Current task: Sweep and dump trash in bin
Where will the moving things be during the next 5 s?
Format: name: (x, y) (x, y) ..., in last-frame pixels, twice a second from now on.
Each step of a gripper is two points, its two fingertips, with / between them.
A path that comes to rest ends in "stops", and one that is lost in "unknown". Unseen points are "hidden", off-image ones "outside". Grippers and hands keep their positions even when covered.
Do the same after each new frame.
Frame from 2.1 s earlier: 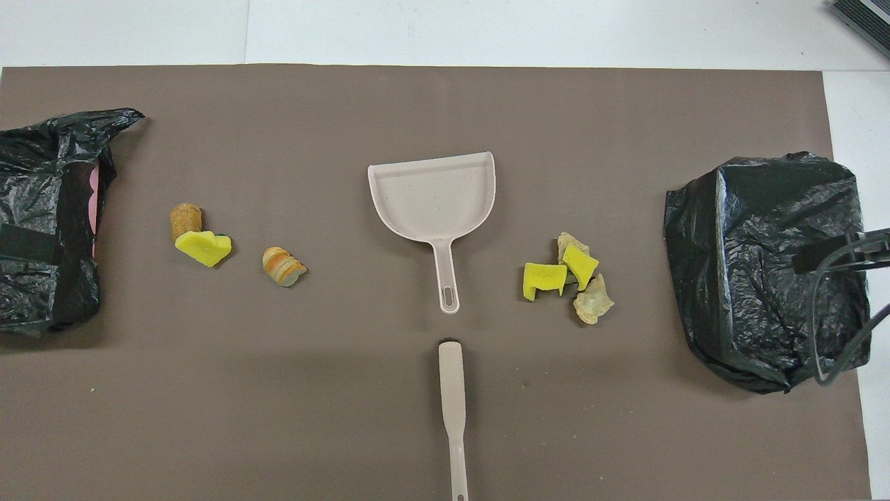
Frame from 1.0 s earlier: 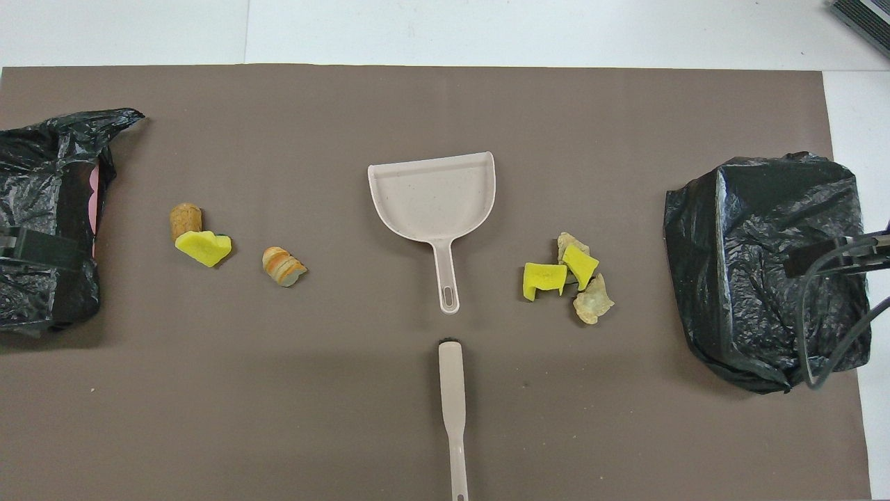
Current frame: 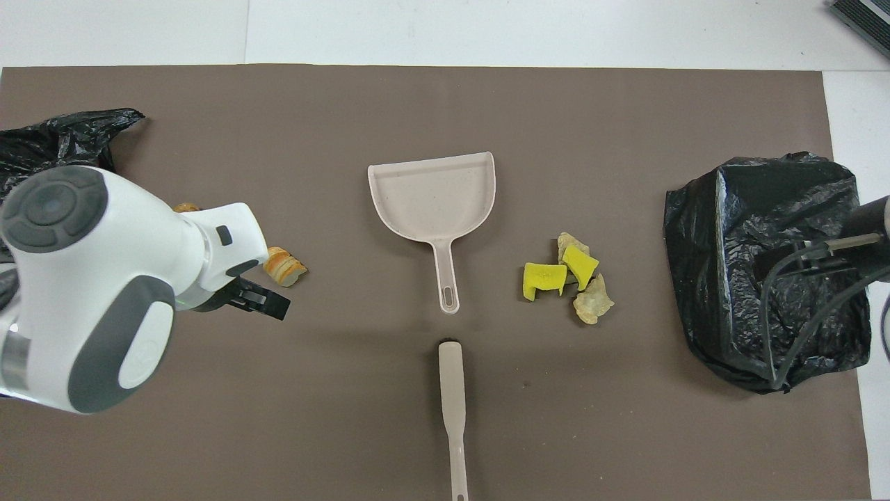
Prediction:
beige hand brush: (453, 420) (453, 420) (453, 420) (453, 420) (453, 420) (453, 420) (453, 420) (452, 427) (410, 411) (345, 351) (277, 279)
robot's left gripper: (273, 306)/(215, 286) (382, 359)/(326, 342) (457, 425)/(400, 412) (481, 461)/(427, 451) (480, 459)/(428, 450) (480, 458)/(431, 449) (473, 461)/(432, 454) (458, 464)/(443, 462) (423, 454)/(408, 454) (361, 386)/(346, 386) (280, 315)/(264, 313)
robot's right gripper: (833, 261)/(759, 271) (782, 253)/(713, 263) (702, 233)/(642, 243) (650, 221)/(593, 224) (624, 225)/(568, 228) (552, 210)/(497, 207) (521, 210)/(467, 208) (481, 235)/(428, 236) (477, 251)/(427, 258) (475, 262)/(425, 271) (471, 273)/(423, 283)

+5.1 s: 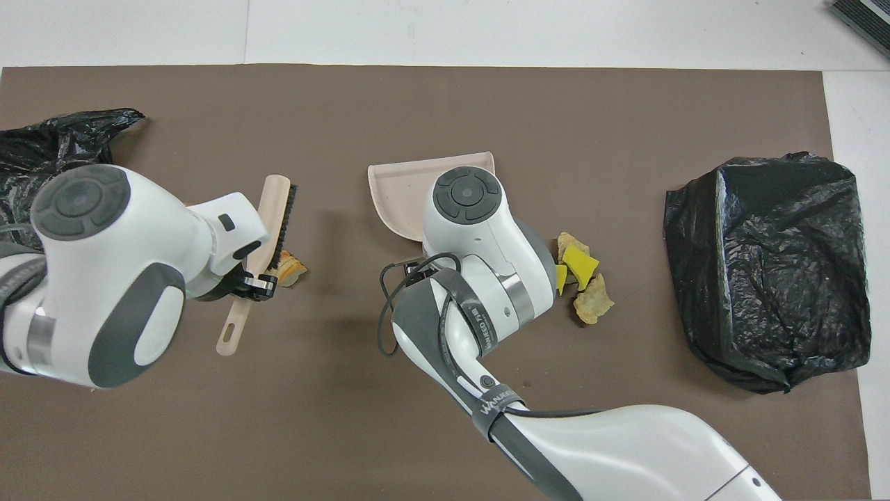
beige dustpan: (434, 216) (430, 213) (413, 205) (418, 227) (404, 270) (397, 279) stops
beige hand brush: (259, 259) (151, 227) (103, 247) (130, 285) (156, 287) (163, 273) (173, 268) (232, 284) (293, 310) (340, 335) (314, 327)
brown nugget: hidden (186, 220) (186, 220) (186, 220) (198, 217) (209, 214) (215, 214) (274, 225) (344, 239) (383, 247) (392, 248)
yellow-green sponge piece: hidden (203, 248) (203, 248) (203, 248) (206, 247) (208, 245) (212, 244) (268, 255) (327, 281) (373, 306) (390, 303)
striped bread piece: (284, 266) (284, 266) (284, 266) (284, 266) (284, 266) (284, 266) (284, 266) (300, 280) (323, 304) hidden hidden
robot's left gripper: (258, 294)/(242, 291) (150, 261)/(134, 257) (92, 279)/(77, 276) (126, 318)/(111, 317) (162, 318)/(147, 318) (166, 299)/(152, 298) (172, 298)/(158, 297) (230, 310)/(216, 307) (291, 339)/(277, 336) (361, 377)/(347, 374) (307, 351)/(293, 350)
robot's right gripper: (471, 273)/(424, 283) (455, 277)/(439, 280) (472, 259)/(459, 270) (497, 252)/(491, 268) (474, 286)/(470, 303) stops

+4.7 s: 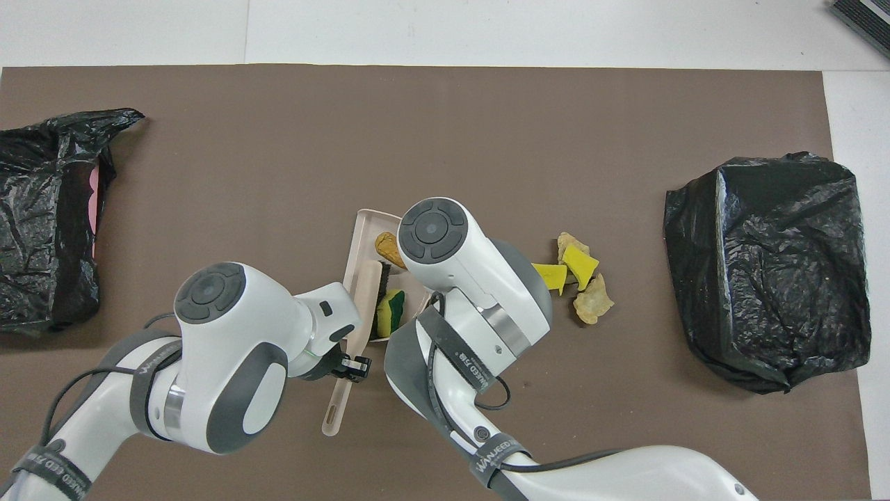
beige dustpan: (398, 278) (400, 277) (451, 241) (538, 184) (671, 176) (794, 212) (844, 273) (847, 274) (852, 273) stops
beige hand brush: (356, 344) (287, 316) (291, 338) (326, 375) (381, 409) stops
brown nugget: (391, 249) (392, 248) (449, 212) (547, 157) (678, 151) (797, 184) (840, 237) (817, 238) (787, 247) (779, 280) (771, 288)
yellow-green sponge piece: (389, 313) (391, 296) (439, 260) (529, 209) (658, 204) (784, 237) (844, 285) (846, 283) (842, 283) (840, 296) hidden
striped bread piece: hidden (362, 313) (407, 278) (490, 223) (618, 216) (748, 253) (819, 317) (803, 324) (796, 333) stops
robot's left gripper: (356, 373)/(343, 370) (283, 343)/(269, 343) (272, 360)/(256, 361) (326, 400)/(311, 400) (391, 441)/(376, 441) (400, 433)/(366, 435) (370, 352)/(318, 356) (283, 276)/(229, 272) (223, 245)/(165, 243) (197, 241)/(139, 243) (197, 241)/(139, 243)
robot's right gripper: (473, 286)/(469, 303) (472, 286)/(468, 303) (513, 248)/(507, 266) (632, 213)/(624, 231) (778, 214)/(771, 232) outside outside outside outside outside outside

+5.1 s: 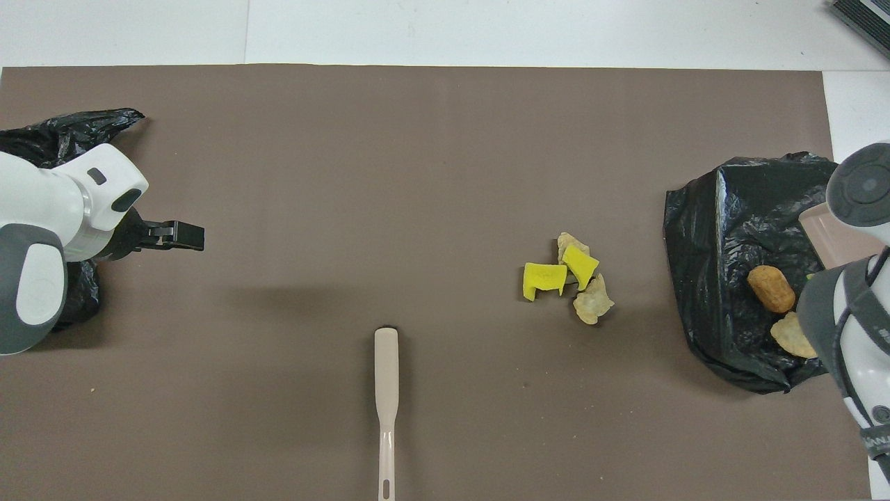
beige dustpan: (857, 276) (852, 266) (802, 228) (668, 189) (550, 176) (457, 166) (402, 186) (384, 197) stops
robot's left gripper: (197, 241)/(139, 243) (197, 242)/(139, 243) (197, 242)/(139, 243) (197, 242)/(139, 243) (197, 242)/(139, 243) (197, 242)/(139, 243) (197, 242)/(139, 243) (197, 242)/(139, 243) (197, 242)/(139, 243) (197, 242)/(139, 243) (175, 232)/(115, 235)
robot's right gripper: outside outside outside (748, 278)/(725, 292) (582, 260)/(560, 266) (464, 235)/(445, 236) (406, 249)/(388, 249) (392, 256)/(375, 256) (399, 258)/(357, 258) (403, 287)/(344, 290) (400, 386)/(339, 393)

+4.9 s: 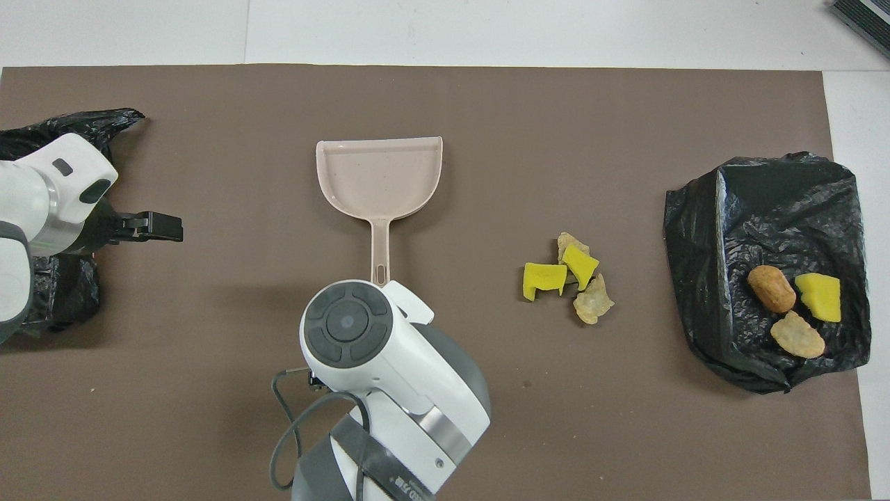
beige dustpan: (380, 200) (380, 200) (380, 200) (380, 200) (380, 201) (381, 199) (372, 181) (358, 173) (380, 219) (410, 266) (419, 276)
beige hand brush: (387, 412) (387, 412) (387, 412) (387, 412) (387, 411) (409, 400) (488, 364) (596, 316) (644, 305) (623, 315) (576, 317)
notched yellow sponge piece: (544, 280) (544, 280) (544, 280) (544, 280) (544, 280) (544, 280) (544, 280) (544, 280) (544, 280) (544, 280) (513, 286)
small yellow sponge piece: (580, 266) (580, 266) (580, 266) (580, 266) (580, 266) (580, 266) (580, 266) (580, 266) (580, 266) (580, 266) (543, 265)
striped bread piece: (572, 252) (572, 252) (572, 252) (572, 252) (572, 252) (572, 252) (572, 252) (572, 252) (572, 252) (572, 252) (542, 251)
pale bread chunk: (592, 301) (592, 301) (592, 301) (592, 301) (592, 301) (592, 301) (592, 301) (592, 301) (592, 301) (589, 301) (550, 303)
robot's left gripper: (177, 233)/(117, 236) (233, 217)/(176, 216) (355, 231)/(303, 224) (399, 252)/(347, 246) (397, 262)/(350, 256) (385, 259)/(367, 257) (356, 237)/(339, 235) (304, 235)/(291, 224) (291, 248)/(287, 232) (336, 280)/(336, 261) (339, 293)/(337, 275)
robot's right gripper: (402, 371)/(341, 377) (418, 446)/(362, 453) (415, 459)/(360, 466) (411, 462)/(362, 469) (397, 465)/(380, 468) (410, 460)/(395, 463) (498, 424)/(481, 424) (608, 363)/(590, 362) (656, 355)/(639, 355) (644, 361)/(628, 361) (592, 366)/(577, 367)

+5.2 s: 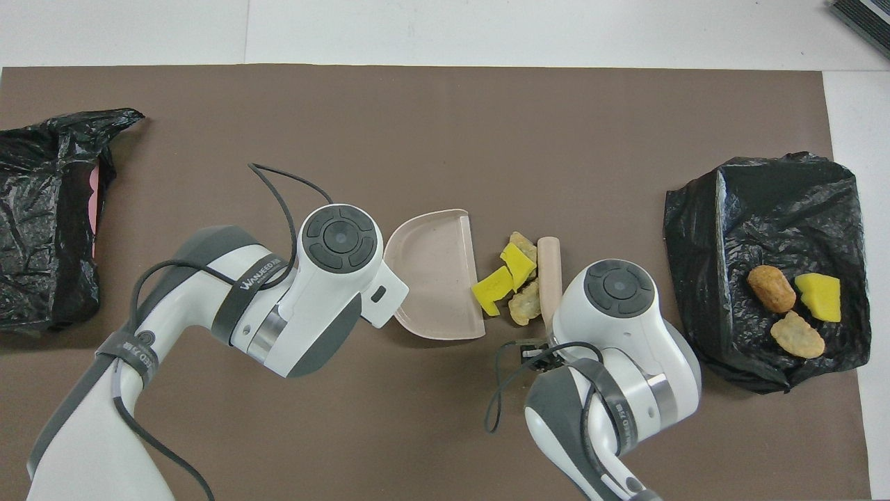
beige dustpan: (420, 277) (417, 273) (403, 253) (382, 239) (312, 233) (205, 234) (98, 250) (25, 268) (5, 250) hidden hidden
beige hand brush: (552, 317) (486, 310) (464, 310) (476, 315) (475, 348) (456, 404) (452, 418) stops
notched yellow sponge piece: (492, 289) (426, 270) (399, 264) (373, 250) (300, 242) (194, 240) (87, 257) hidden hidden hidden hidden
small yellow sponge piece: (517, 264) (454, 238) (409, 227) (383, 210) (312, 200) (212, 193) (106, 210) hidden hidden (6, 181) (12, 183)
striped bread piece: (523, 250) (475, 245) (435, 232) (410, 219) (342, 212) (245, 209) (141, 225) (43, 242) hidden (17, 213) (19, 214)
pale bread chunk: (526, 303) (457, 284) (429, 275) (405, 263) (332, 256) (227, 257) (121, 274) (26, 291) hidden (7, 256) (7, 256)
robot's left gripper: (342, 294)/(340, 276) (343, 292)/(341, 274) (337, 277)/(334, 260) (306, 260)/(304, 243) (243, 238)/(243, 219) (106, 230)/(110, 209) outside outside outside outside outside
robot's right gripper: (560, 367)/(545, 367) (486, 362)/(472, 360) (458, 363)/(443, 361) (499, 369)/(483, 369) (479, 402)/(462, 403) (465, 464)/(448, 465) (461, 477)/(445, 478) (462, 473)/(447, 473) (466, 463)/(420, 464) (501, 376)/(444, 373) (574, 286)/(514, 281)

